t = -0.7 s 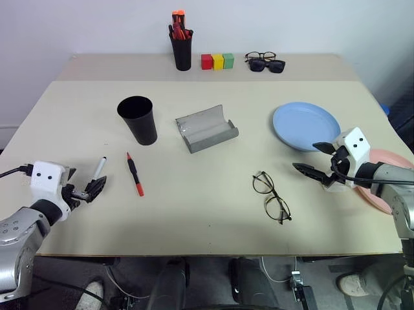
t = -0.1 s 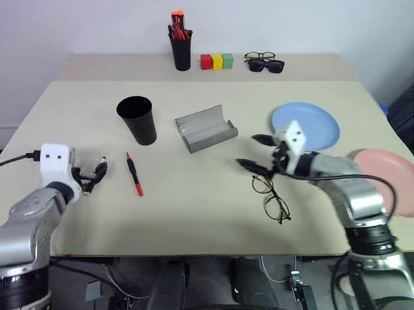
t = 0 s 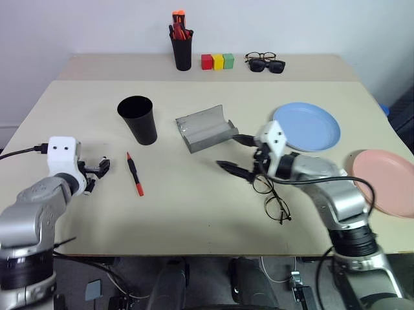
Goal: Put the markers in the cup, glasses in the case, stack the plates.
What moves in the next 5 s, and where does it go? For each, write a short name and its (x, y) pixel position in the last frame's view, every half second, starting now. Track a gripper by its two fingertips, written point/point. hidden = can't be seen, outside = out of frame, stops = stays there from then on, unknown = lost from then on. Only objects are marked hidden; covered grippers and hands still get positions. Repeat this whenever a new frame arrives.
white marker: (98, 171) (105, 129) (112, 86) (126, 96) hidden hidden hidden hidden hidden hidden hidden
red and black marker: (134, 174) (134, 174) (134, 174) (134, 174) (134, 174) (134, 174) (128, 134) (127, 87) (138, 116) (140, 116) (142, 116)
grey glasses case: (206, 129) (206, 129) (206, 129) (206, 129) (206, 129) (206, 129) (206, 129) (206, 129) (205, 129) (204, 130) (209, 149)
left gripper: (81, 161)/(108, 160) (94, 119)/(112, 118) (106, 76)/(116, 76) (110, 66)/(128, 65) (73, 128)/(107, 126) (91, 154)/(117, 153) (112, 121)/(125, 121) (121, 68)/(127, 67) (125, 81)/(144, 81) (174, 121)/(183, 123) (201, 164)/(204, 168)
right gripper: (216, 161)/(232, 137) (201, 151)/(219, 126) (186, 140)/(207, 116) (182, 135)/(203, 111) (189, 138)/(208, 113) (189, 147)/(206, 119) (185, 153)/(200, 123) (182, 150)/(198, 121) (193, 149)/(210, 120) (219, 155)/(238, 128) (248, 173)/(268, 148)

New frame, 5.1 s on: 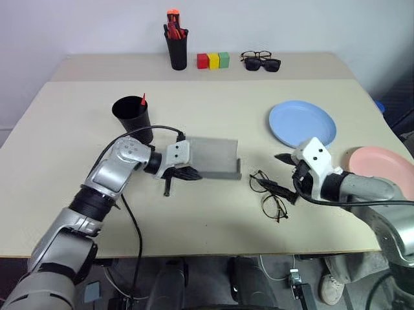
grey glasses case: (212, 158) (211, 167) (210, 170) (210, 170) (210, 171) (209, 172) (210, 178) (212, 183) (213, 188) stops
round thin-framed glasses: (271, 197) (271, 195) (236, 165) (212, 164) (211, 177) (210, 178) hidden hidden hidden hidden hidden
blue plate: (304, 125) (304, 125) (304, 125) (304, 125) (304, 125) (304, 125) (316, 122) (332, 119) (347, 115) (387, 148) (394, 180)
left gripper: (199, 173)/(202, 178) (195, 163)/(199, 176) (168, 163)/(175, 176) (148, 162)/(159, 174) (168, 154)/(176, 163) (205, 145)/(207, 147) (208, 149)/(210, 151) (209, 150)/(210, 153) (210, 151)/(211, 154) (212, 150)/(213, 153) (215, 151)/(215, 153)
right gripper: (255, 180)/(274, 156) (266, 188)/(274, 179) (235, 162)/(238, 158) (210, 164)/(212, 157) (224, 177)/(229, 163) (248, 174)/(260, 152) (273, 164)/(282, 147) (300, 151)/(306, 139) (327, 138)/(329, 130) (347, 164)/(352, 154) (329, 187)/(336, 174)

